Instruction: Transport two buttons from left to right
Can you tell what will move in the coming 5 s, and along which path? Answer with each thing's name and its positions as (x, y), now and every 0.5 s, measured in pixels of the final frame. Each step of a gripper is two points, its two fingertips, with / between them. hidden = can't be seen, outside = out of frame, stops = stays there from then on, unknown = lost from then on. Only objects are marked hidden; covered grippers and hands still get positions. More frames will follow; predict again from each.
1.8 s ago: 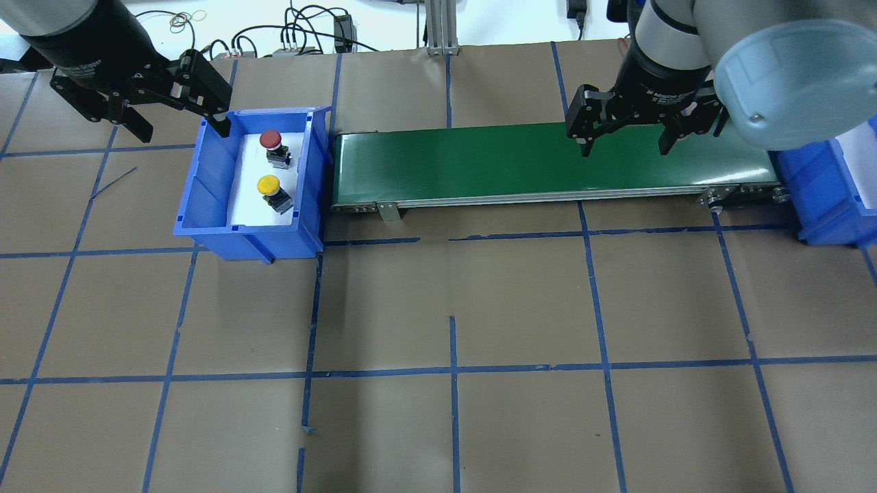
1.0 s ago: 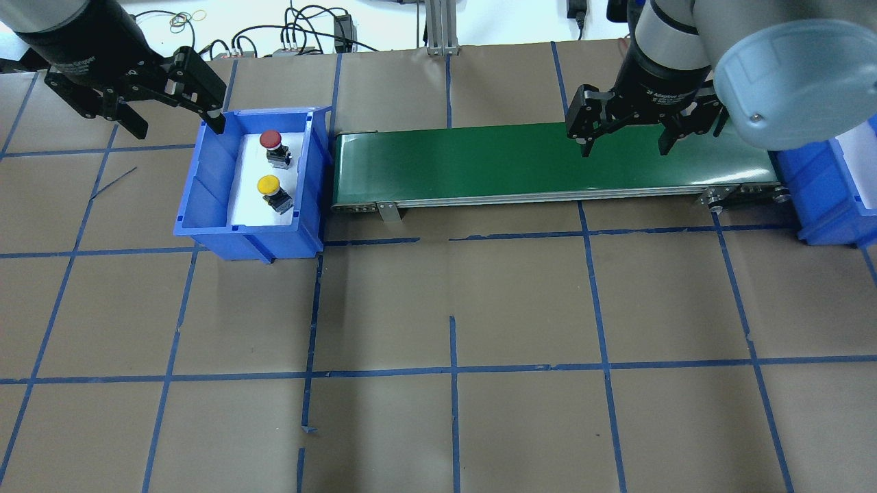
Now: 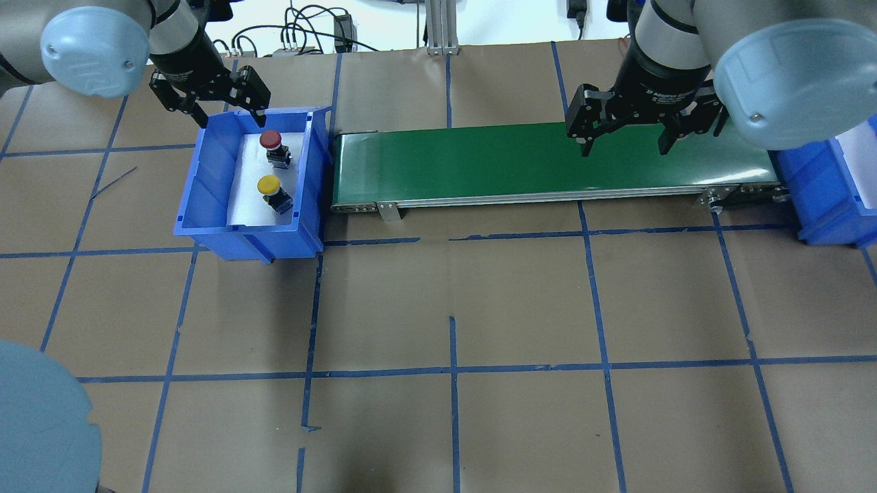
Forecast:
red push button: (275, 148) (275, 148) (275, 148) (275, 148) (275, 148) (273, 146) (259, 129) (258, 115) (303, 121) (349, 128) (382, 135)
robot's left gripper: (207, 124)/(260, 122) (223, 124)/(272, 121) (238, 132)/(284, 129) (247, 139)/(292, 134) (250, 146)/(293, 141) (262, 150)/(282, 148) (254, 131)/(273, 130) (232, 110)/(254, 108) (287, 111)/(310, 107) (351, 129)/(372, 124) (376, 139)/(396, 134)

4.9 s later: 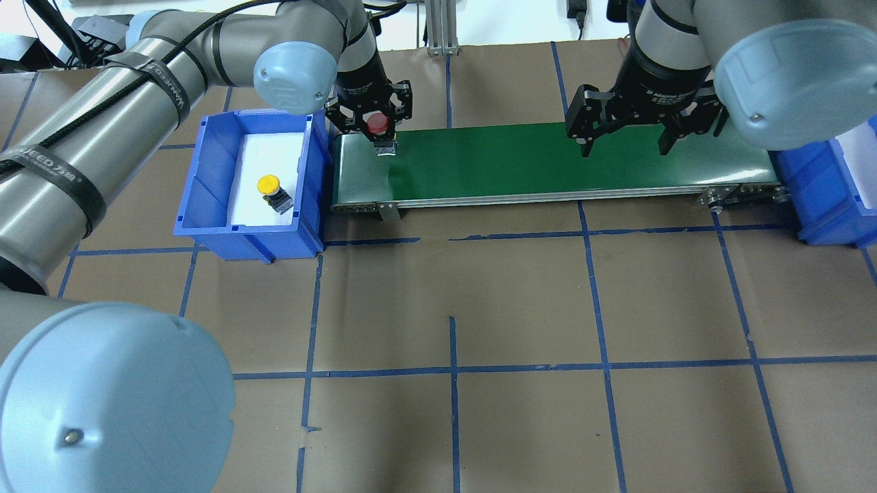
red push button: (381, 133) (384, 139) (387, 145) (394, 147) (401, 147) (408, 147) (417, 145) (425, 145) (433, 145) (442, 144) (449, 144)
robot's left gripper: (372, 137)/(392, 133) (380, 141)/(399, 136) (375, 146)/(404, 138) (360, 133)/(409, 119) (286, 99)/(337, 86) (225, 121)/(275, 113) (233, 161)/(277, 152) (242, 181)/(285, 169) (250, 192)/(292, 180) stops

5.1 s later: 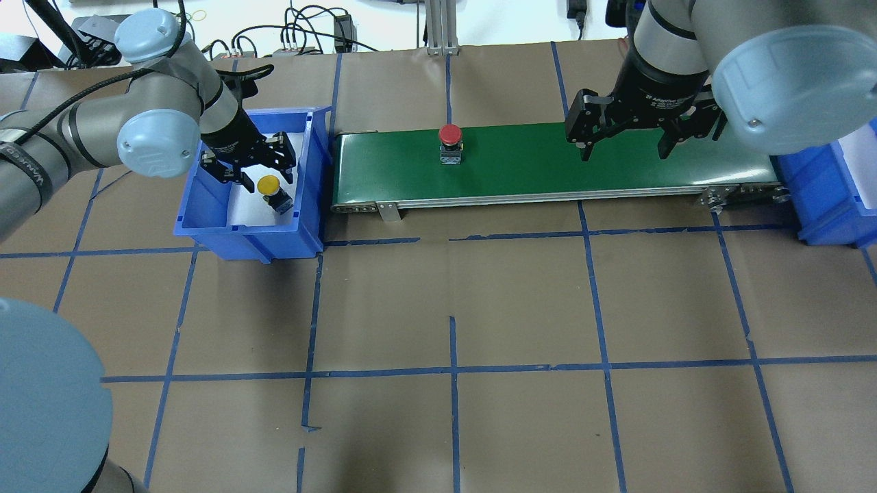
red push button: (451, 144) (459, 144) (467, 143) (475, 142) (483, 142) (491, 141) (498, 141) (505, 141) (512, 141) (520, 141) (529, 140)
yellow push button: (274, 193) (274, 191) (260, 167) (274, 136) (325, 119) (359, 130) (367, 133) (376, 137) (382, 138) (390, 138) (399, 138)
robot's left gripper: (254, 189)/(291, 179) (263, 186)/(284, 181) (245, 160)/(267, 155) (259, 129)/(283, 122) (310, 111)/(333, 103) (347, 124)/(368, 116) (356, 129)/(376, 121) (354, 129)/(379, 119) (333, 120)/(380, 103) (273, 117)/(331, 108) (180, 141)/(248, 133)
robot's right gripper: (586, 155)/(657, 153) (586, 158)/(657, 156) (586, 160)/(658, 159) (589, 160)/(660, 158) (596, 155)/(666, 151) (600, 149)/(671, 145) (599, 150)/(669, 146) (599, 150)/(669, 147) (598, 151)/(668, 147) (608, 141)/(679, 138) (642, 104)/(711, 106)

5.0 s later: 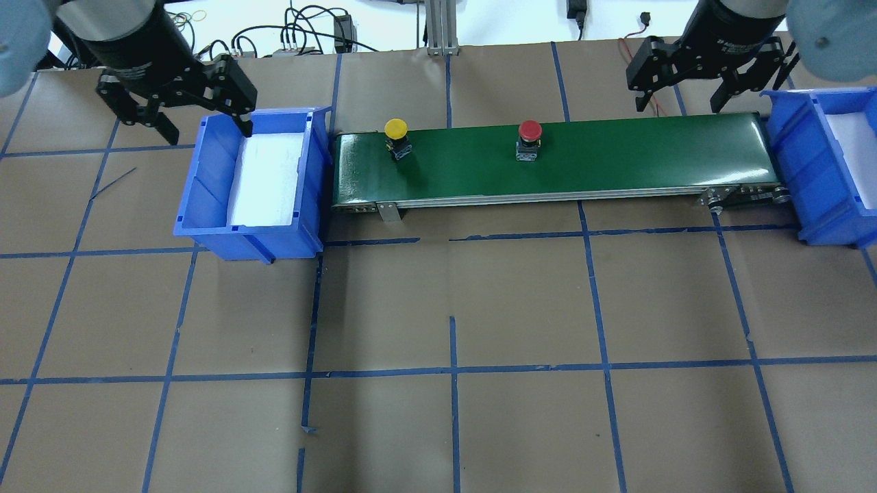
red push button: (529, 140) (536, 140) (544, 139) (552, 139) (560, 138) (567, 138) (575, 138) (583, 137) (590, 137) (598, 137) (607, 136)
yellow push button: (399, 138) (406, 138) (413, 138) (420, 137) (427, 137) (437, 137) (443, 136) (451, 136) (459, 136) (466, 136) (475, 135)
robot's left gripper: (182, 141)/(249, 133) (134, 180)/(210, 171) (137, 194)/(213, 185) stops
robot's right gripper: (641, 105)/(710, 107) (669, 82)/(728, 84) (669, 107)/(722, 107) (665, 122)/(716, 120) (665, 120)/(716, 118) (666, 118)/(717, 116) (667, 117)/(718, 115) (667, 118)/(717, 115) (668, 118)/(718, 112) (674, 124)/(715, 104) (681, 134)/(702, 99)

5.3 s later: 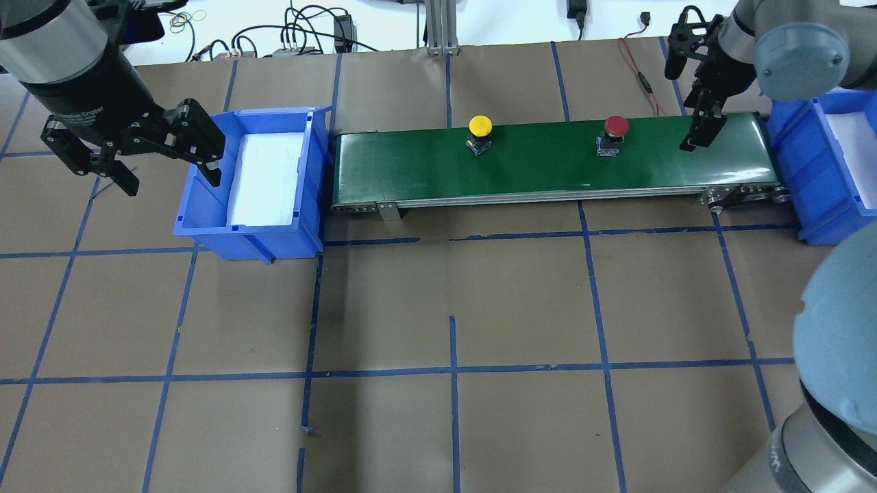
red push button: (612, 136) (620, 136) (628, 135) (636, 134) (644, 134) (652, 133) (660, 133) (667, 133) (675, 133) (685, 130) (692, 124)
yellow push button: (480, 134) (487, 134) (495, 134) (503, 133) (511, 133) (519, 133) (527, 133) (534, 131) (542, 131) (550, 131) (557, 130)
robot's right gripper: (685, 147)/(690, 108) (684, 159)/(682, 117) (685, 163)/(677, 119) (695, 158)/(681, 115) (695, 143)/(683, 101) (689, 145)/(678, 104) (687, 150)/(678, 109) (687, 151)/(678, 110) (686, 151)/(677, 111) (691, 144)/(685, 121) (699, 132)/(695, 116)

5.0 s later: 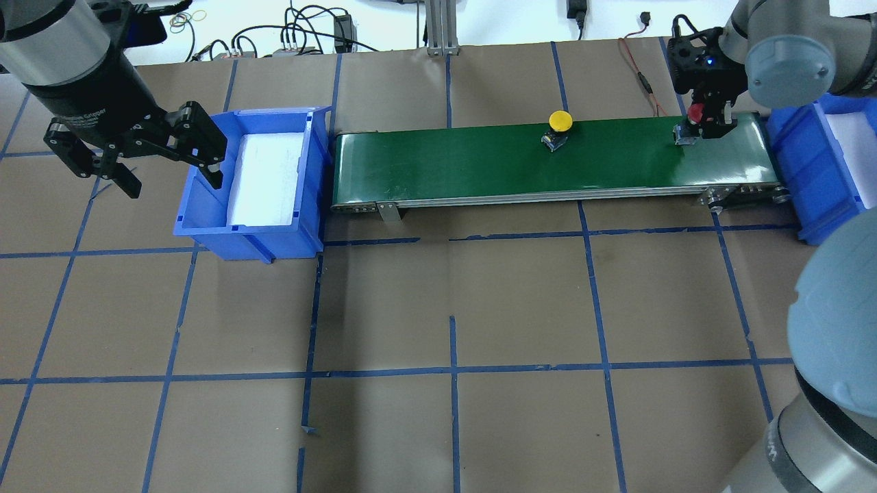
red push button: (691, 125) (799, 85) (876, 93) (876, 137) (869, 163) stops
yellow push button: (556, 130) (566, 130) (572, 129) (582, 129) (590, 129) (597, 128) (604, 127) (611, 127) (618, 126) (625, 126) (633, 126)
robot's right gripper: (698, 133)/(695, 117) (808, 91)/(807, 73) outside outside outside outside outside (831, 112)/(813, 64) (746, 134)/(736, 89) (721, 154)/(711, 112) (709, 156)/(696, 114)

